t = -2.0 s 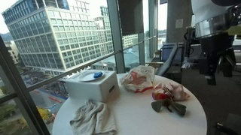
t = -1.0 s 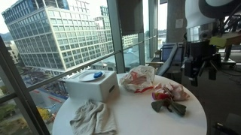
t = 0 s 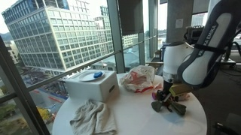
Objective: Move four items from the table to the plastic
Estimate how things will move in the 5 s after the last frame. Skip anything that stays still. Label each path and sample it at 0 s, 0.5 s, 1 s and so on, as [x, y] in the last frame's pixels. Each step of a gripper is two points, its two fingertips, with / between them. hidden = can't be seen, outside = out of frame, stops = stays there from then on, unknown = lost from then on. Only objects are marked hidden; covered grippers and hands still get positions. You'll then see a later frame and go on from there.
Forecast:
red plush radish with green leaves: [167, 104] [168, 104] [167, 105] [162, 100] [152, 89] [139, 78] [137, 76] [143, 84] stops
gripper: [176, 101]/[162, 105] [175, 103]/[167, 106] [171, 106]/[170, 107] [167, 97]/[166, 97] [155, 82]/[154, 82] [141, 72]/[140, 73] [138, 68]/[138, 69] [144, 74]/[141, 76] [150, 68]/[141, 73] [173, 73]/[161, 79] [183, 83]/[169, 87]

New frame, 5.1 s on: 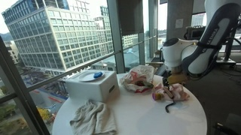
pink cloth: [173, 92] [173, 93] [172, 93] [169, 90] [167, 88] [157, 82] [139, 68] [137, 73] [138, 79] stops
copper flashlight with black strap: [169, 95] [171, 97] [172, 97] [168, 100] [163, 102] [161, 109] stops
gripper: [183, 85]/[169, 88] [180, 92]/[168, 94] [176, 95]/[171, 96] [173, 93]/[173, 93] [165, 81]/[165, 81] [151, 67]/[150, 68] [137, 50]/[137, 50] [138, 51]/[138, 51] [144, 70]/[143, 70] [146, 72]/[143, 73] [151, 63]/[142, 66]

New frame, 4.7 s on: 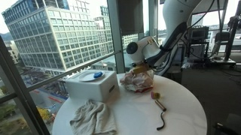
small yellow tub with pink lid: [156, 96] [156, 96] [156, 96] [156, 96] [155, 96] [155, 95] [153, 93] [144, 82] [138, 76] [139, 81] [142, 80]
gripper: [145, 65]/[140, 67] [160, 68]/[148, 72] [168, 89]/[156, 93] [164, 93]/[153, 98] [162, 95]/[150, 98] [160, 94]/[148, 96] [159, 96]/[152, 97] [148, 84]/[141, 85] [141, 75]/[135, 76] [145, 81]/[139, 83] [151, 74]/[141, 77]

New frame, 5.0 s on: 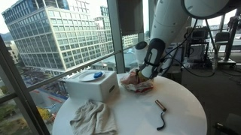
copper flashlight with black strap: [161, 109] [161, 109] [161, 109] [161, 109] [158, 104] [151, 92] [145, 81] [142, 78] [141, 79] stops
gripper: [151, 74]/[141, 77] [166, 82]/[154, 85] [170, 97]/[158, 101] [169, 102]/[156, 106] [168, 104]/[161, 107] [164, 101]/[160, 102] [148, 77]/[144, 78] [137, 68]/[133, 69] [143, 76]/[140, 77] [145, 72]/[138, 75] [157, 75]/[147, 80]

